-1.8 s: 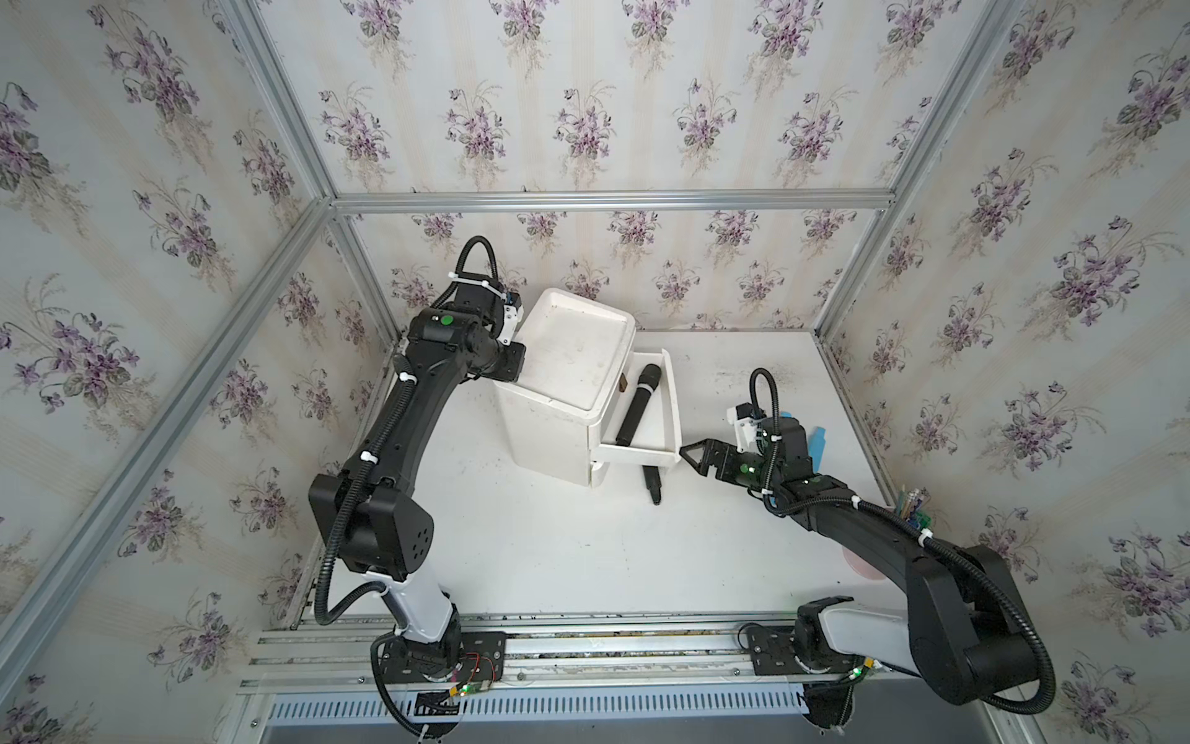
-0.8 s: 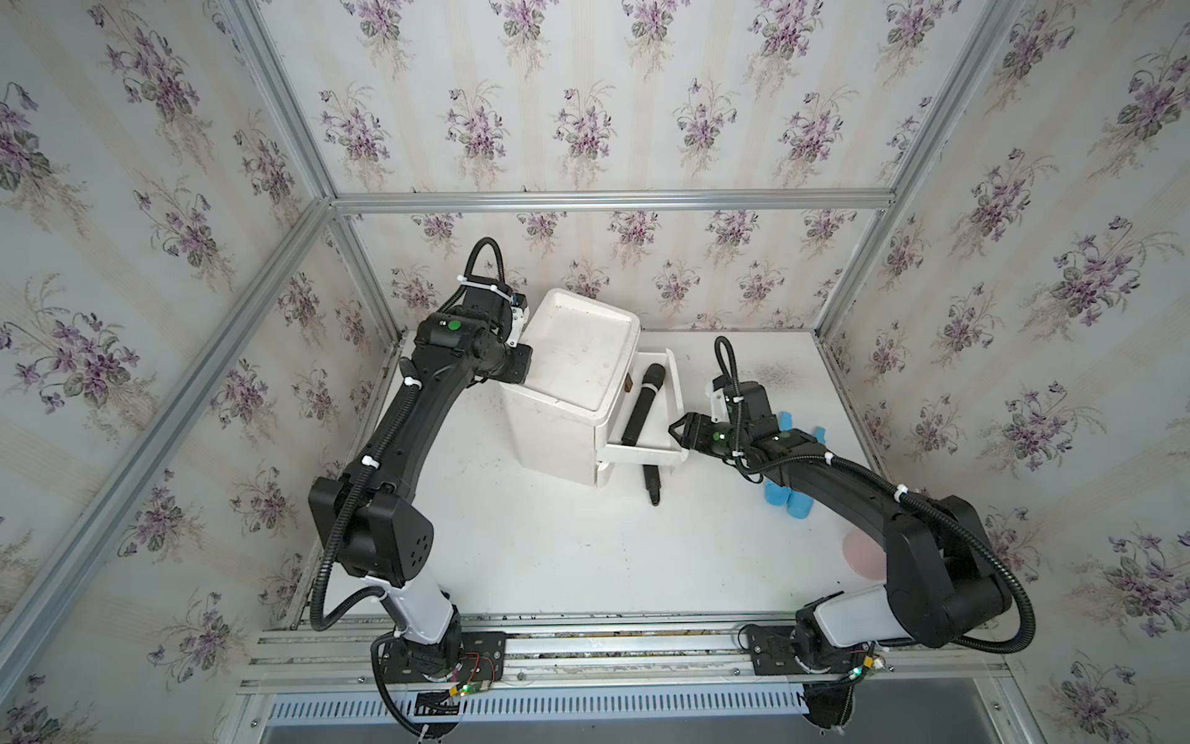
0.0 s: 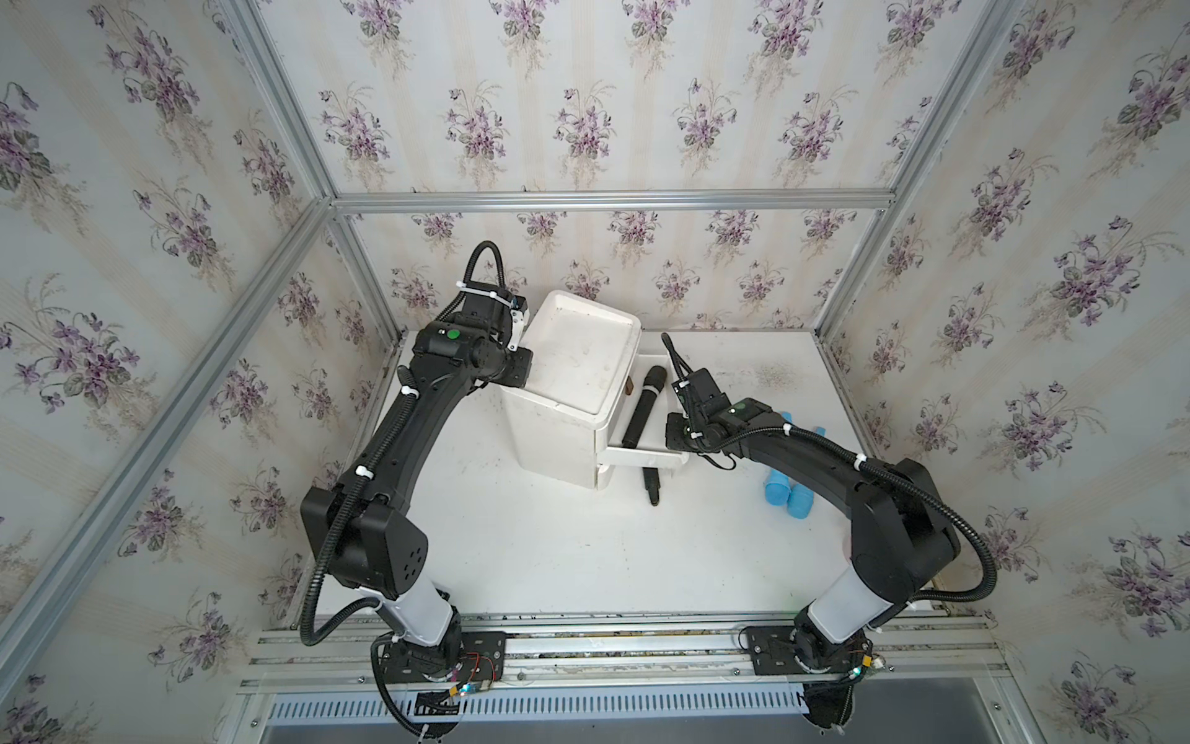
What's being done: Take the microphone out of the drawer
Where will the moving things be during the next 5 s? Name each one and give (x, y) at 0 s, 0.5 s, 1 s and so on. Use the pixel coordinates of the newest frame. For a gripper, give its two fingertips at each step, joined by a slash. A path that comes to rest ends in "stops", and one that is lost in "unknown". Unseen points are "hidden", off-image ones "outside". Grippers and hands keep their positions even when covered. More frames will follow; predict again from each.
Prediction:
white drawer with brown handle: (643, 411) (641, 416) (638, 421) (622, 418) (614, 417) (634, 421) (654, 426) (654, 431) stops
black microphone with silver ring: (645, 407) (646, 410) (647, 412) hidden hidden hidden (646, 418) (652, 427) stops
robot's left gripper: (516, 370)/(524, 372) (522, 375)/(530, 378) (526, 377)/(534, 379) (529, 376)/(537, 378) (527, 376)/(535, 378) (526, 377)/(534, 379) (525, 376)/(533, 379) (522, 373)/(534, 377) (568, 356)/(610, 395) (663, 402)/(691, 443) (665, 413)/(685, 446)
robot's right gripper: (669, 436)/(675, 436) (674, 438)/(681, 439) (660, 440)/(666, 442) (641, 408)/(664, 418) (637, 405)/(674, 415) (644, 422)/(686, 430) (683, 423)/(725, 434) (680, 400)/(723, 410) (713, 401)/(753, 414) (751, 408)/(790, 425) (753, 418)/(793, 434)

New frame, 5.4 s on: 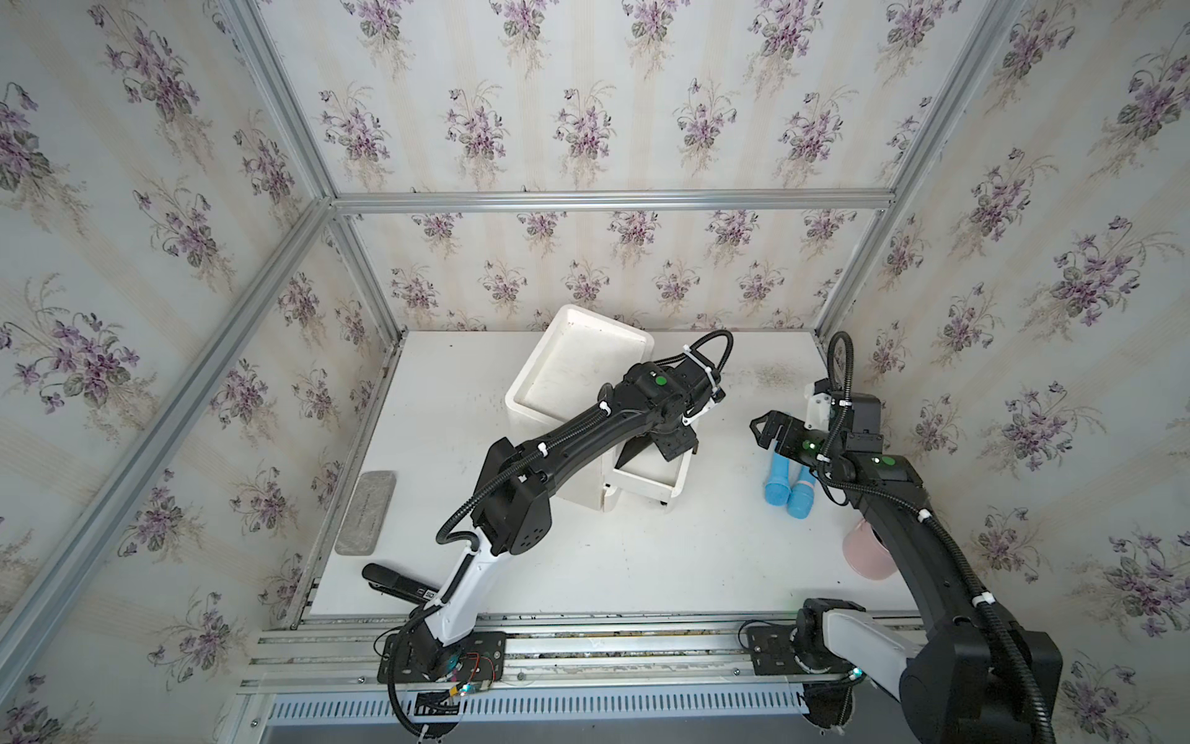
black microphone with silver ring: (653, 435) (650, 434) (646, 436) (638, 436) (630, 435) (637, 429) (659, 426) (694, 448) (728, 473) (741, 482) (745, 484)
robot's left gripper: (658, 417)/(677, 447) (651, 418)/(671, 448) (646, 428)/(664, 451) (646, 429)/(657, 443) (642, 414)/(653, 427) (646, 409)/(658, 421) (663, 409)/(675, 422) (697, 430)/(710, 442) (729, 460)/(743, 470) (743, 468)/(758, 475) (745, 471)/(760, 477)
robot's right gripper: (754, 424)/(793, 440) (753, 425)/(793, 441) (752, 424)/(791, 440) (748, 424)/(785, 440) (748, 424)/(785, 439) (747, 424)/(784, 440) (752, 414)/(790, 430) (770, 408)/(811, 426) (792, 411)/(840, 432) (789, 421)/(836, 441) (787, 423)/(834, 443)

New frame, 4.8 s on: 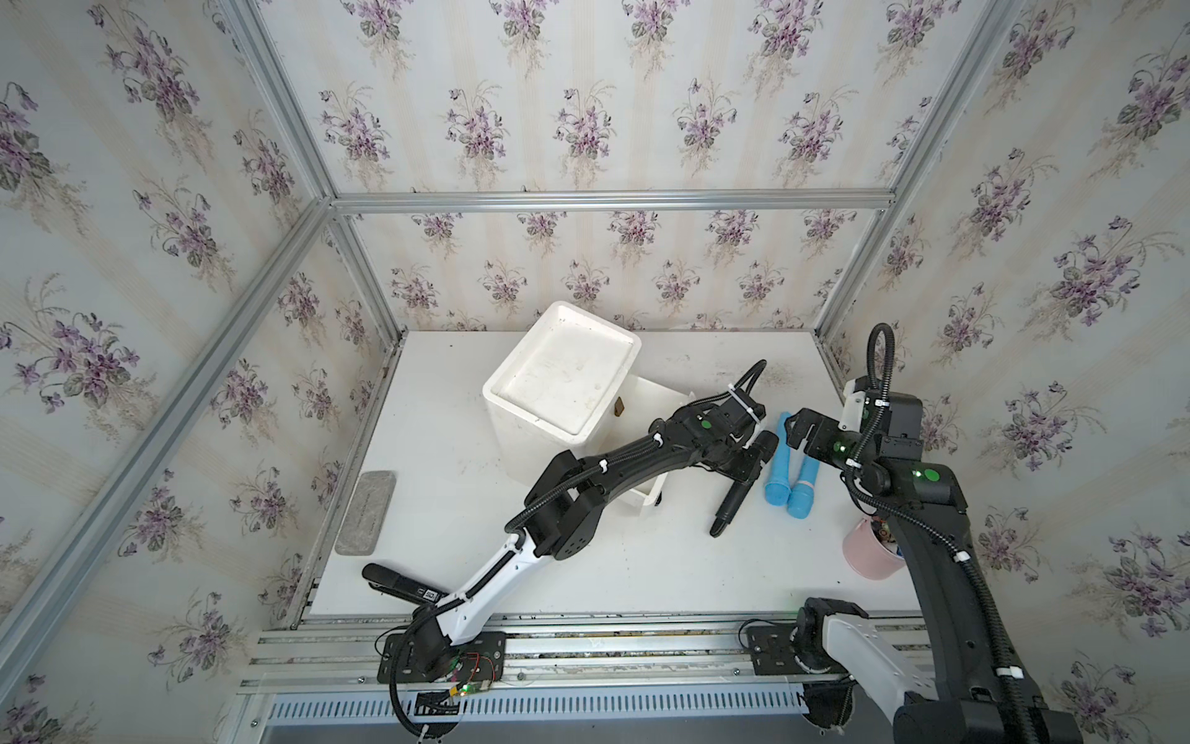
white drawer with brown handle: (636, 441) (636, 441) (636, 441) (636, 441) (636, 441) (636, 441) (632, 440) (607, 432) (574, 420) stops
black microphone with silver ring: (744, 484) (746, 485) (746, 490) (741, 493) (736, 491) (724, 486) (711, 483) (698, 480) (687, 478) stops
robot's left gripper: (745, 469)/(760, 475) (744, 472)/(762, 479) (742, 463)/(778, 477) (710, 404)/(752, 420) (627, 356)/(669, 370) (525, 328)/(571, 335) (511, 347)/(554, 347) (517, 350)/(559, 353) (522, 366)/(564, 369) stops
robot's right gripper: (789, 421)/(836, 442) (786, 424)/(833, 444) (786, 424)/(832, 444) (789, 405)/(834, 424) (763, 430)/(801, 449) (717, 445)/(753, 458) (689, 451)/(725, 462) (643, 442)/(679, 448) (615, 432)/(649, 437) (623, 455)/(656, 460) (625, 469)/(649, 465)

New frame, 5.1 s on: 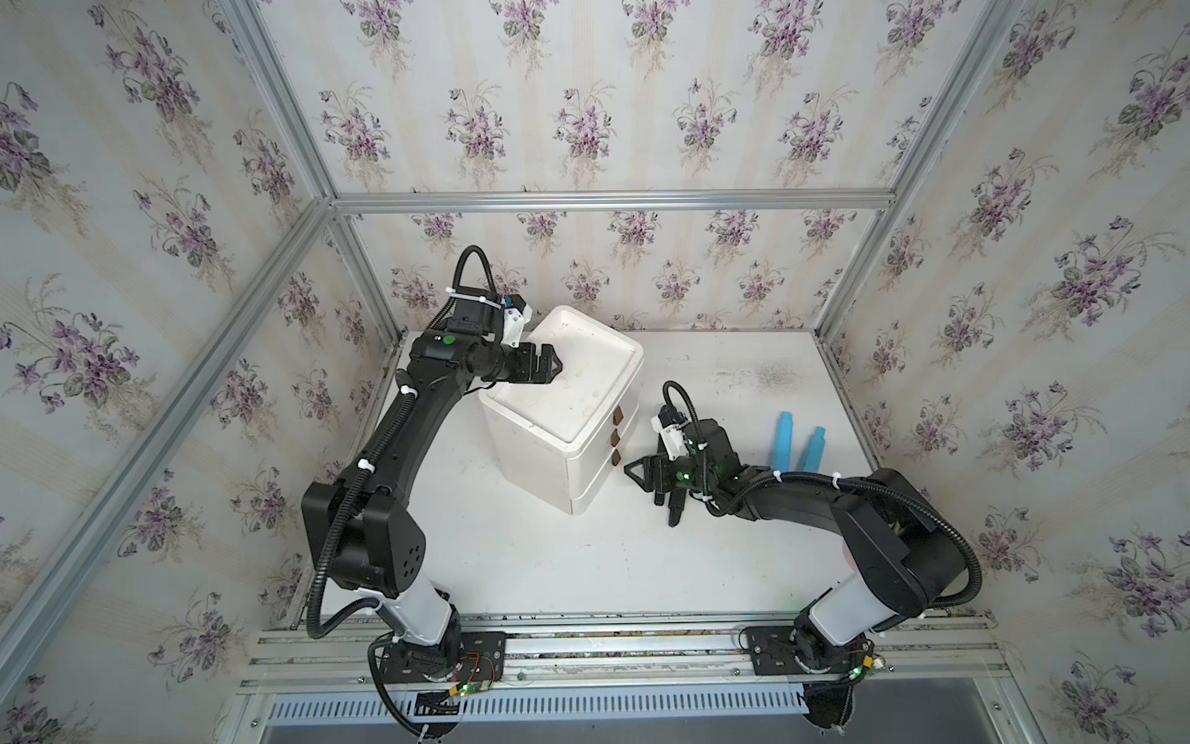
robot's right gripper: (625, 469)/(649, 463) (621, 464)/(643, 453) (621, 462)/(643, 450) (622, 464)/(641, 449) (612, 471)/(629, 455) (611, 465)/(621, 455) (615, 465)/(618, 462) (620, 464)/(621, 463) (619, 472)/(629, 463) (604, 473)/(619, 458) (606, 467)/(608, 465)

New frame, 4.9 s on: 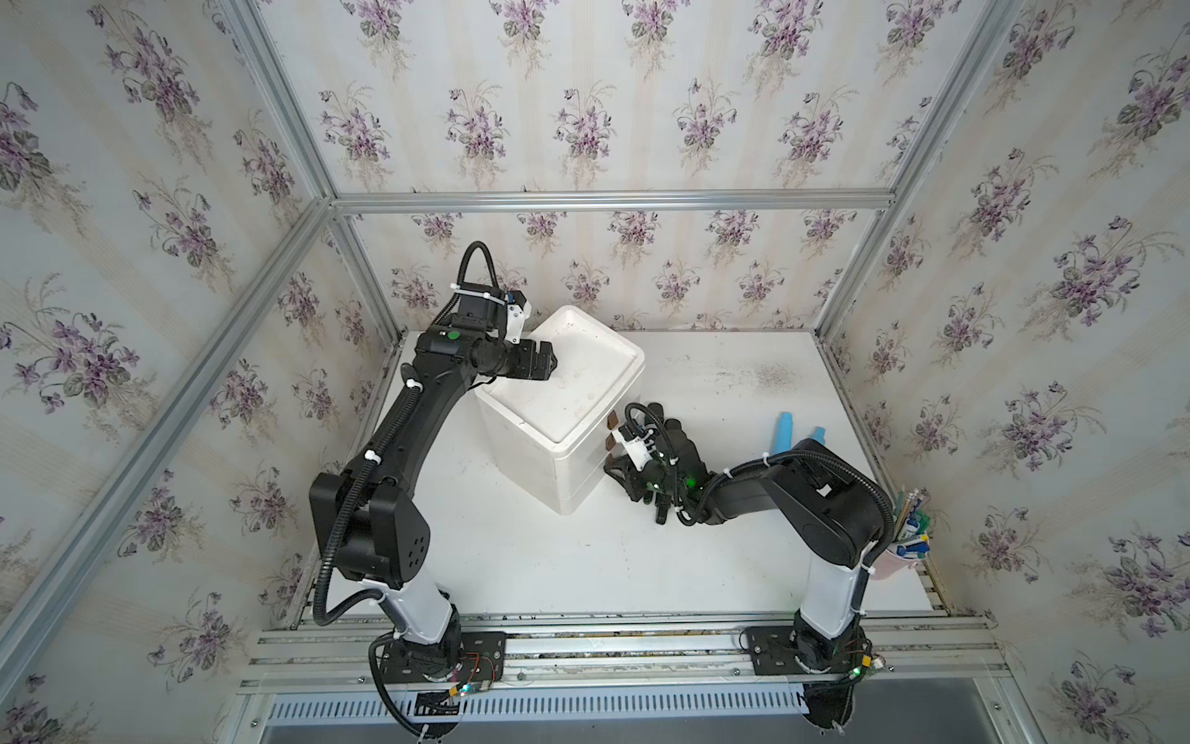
white drawer with brown handle: (567, 443) (575, 447) (587, 453) (593, 456) (593, 456) (593, 456) (615, 466) (631, 474) stops
black microphone with silver ring: (666, 474) (664, 474) (668, 475) (682, 478) (701, 482) (716, 485) (726, 489) (733, 492) stops
black microphone: (651, 452) (649, 452) (656, 453) (667, 455) (675, 458) (679, 459) (687, 463) (707, 469) (725, 474) stops
red glitter microphone: hidden hidden (588, 456) (588, 456) (588, 456) (588, 456) (611, 463) (630, 468) stops
robot's right gripper: (605, 469)/(610, 464) (613, 468)/(613, 467) (631, 471)/(632, 470) (653, 474)/(654, 473) (621, 456)/(641, 444) (617, 449)/(648, 444) (643, 454)/(680, 453) (668, 460)/(708, 460) (663, 467)/(703, 465) (661, 475)/(705, 475) (664, 460)/(710, 456)

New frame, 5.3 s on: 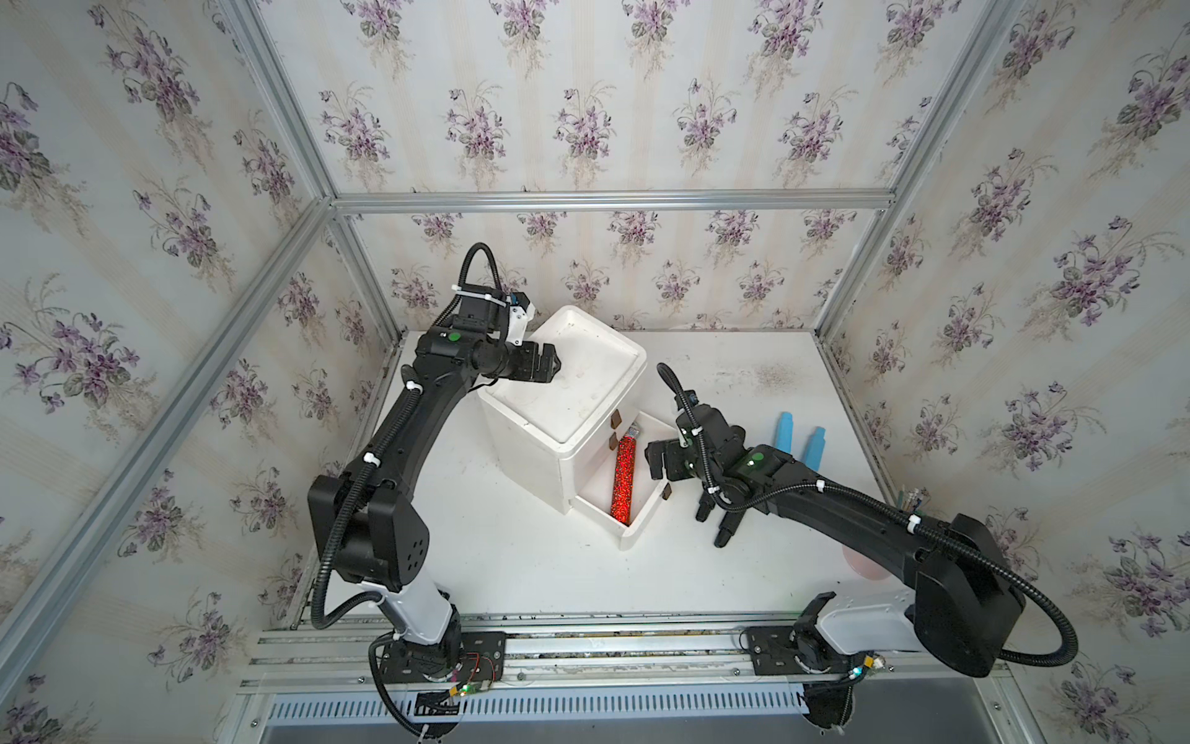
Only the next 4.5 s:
black microphone: (720, 472) (713, 470) (703, 467) (689, 462) (706, 469) (726, 477) (726, 478) (723, 477) (718, 474) (712, 470)
robot's right gripper: (647, 452)/(692, 445) (633, 467)/(673, 459) (617, 461)/(657, 451) (606, 468)/(646, 457) (618, 465)/(660, 456) (616, 466)/(657, 455) (614, 464)/(638, 458) stops

